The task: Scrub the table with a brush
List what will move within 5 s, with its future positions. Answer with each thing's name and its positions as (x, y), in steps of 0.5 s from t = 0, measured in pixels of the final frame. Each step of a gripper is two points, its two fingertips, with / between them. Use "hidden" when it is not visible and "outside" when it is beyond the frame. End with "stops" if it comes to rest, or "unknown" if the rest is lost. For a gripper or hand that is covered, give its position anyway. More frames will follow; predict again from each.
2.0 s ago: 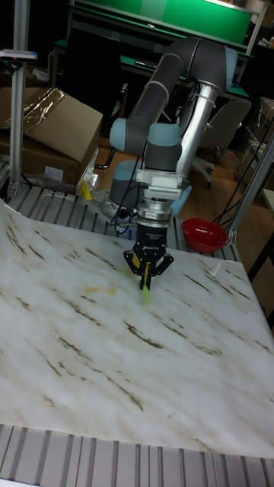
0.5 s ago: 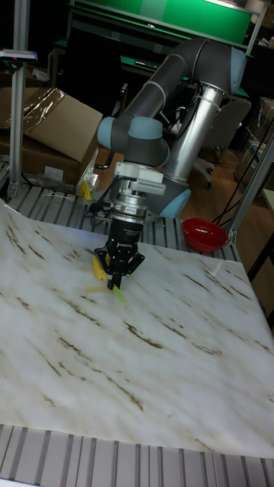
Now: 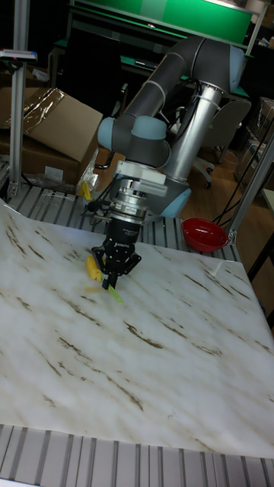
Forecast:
yellow sponge brush with green handle: (103, 278) (115, 276) (128, 273) (126, 274) (125, 274) (124, 274) (124, 274) (124, 274) (115, 274) (90, 274) (81, 279)
black two-finger gripper: (105, 289)/(113, 289) (115, 287)/(123, 287) (125, 285)/(133, 285) (125, 285)/(132, 286) (124, 285)/(131, 286) (124, 285)/(130, 286) (123, 285)/(130, 286) (122, 285)/(129, 286) (112, 285)/(120, 286) (89, 285)/(96, 286) (80, 290)/(88, 291)

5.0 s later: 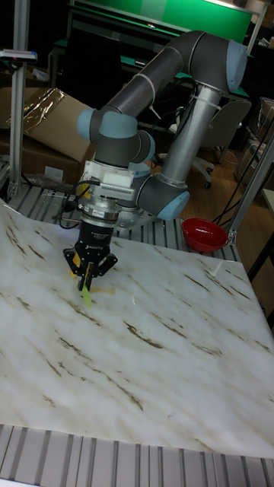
yellow sponge brush with green handle: (81, 279) (92, 281) (104, 282) (119, 284) (125, 285) (123, 283) (117, 279) (113, 286) (110, 292) (104, 297) (96, 300)
black two-finger gripper: (80, 290)/(88, 291) (91, 292)/(98, 293) (103, 294)/(110, 295) (117, 296)/(124, 297) (122, 296)/(130, 298) (120, 294)/(128, 295) (114, 290)/(121, 291) (112, 298)/(119, 299) (110, 306)/(117, 307) (105, 312)/(113, 313) (96, 316)/(104, 316)

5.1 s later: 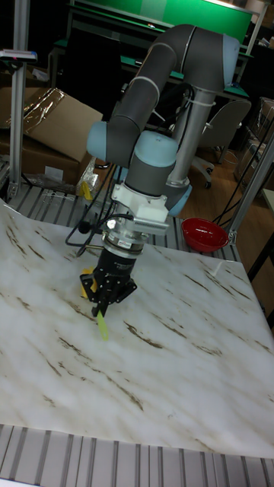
yellow sponge brush with green handle: (94, 301) (85, 304) (80, 306) (91, 306) (101, 307) (117, 311) (133, 315) (146, 318) (152, 333) (130, 323) (108, 314)
black two-finger gripper: (95, 316)/(102, 317) (86, 320)/(94, 320) (81, 322)/(89, 323) (91, 323)/(99, 323) (101, 324)/(108, 324) (116, 328)/(124, 328) (132, 332)/(140, 333) (144, 335)/(152, 336) (151, 348)/(159, 349) (129, 339)/(137, 340) (107, 330)/(115, 331)

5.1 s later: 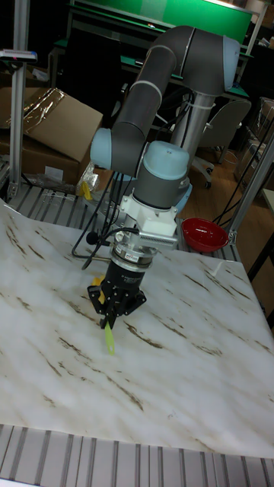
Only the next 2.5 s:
yellow sponge brush with green handle: (104, 312) (105, 311) (106, 309) (112, 312) (121, 317) (130, 322)
black two-finger gripper: (103, 328)/(110, 329) (104, 327)/(112, 328) (105, 325)/(113, 326) (111, 319)/(121, 320) (121, 309)/(135, 311) (132, 299)/(149, 302)

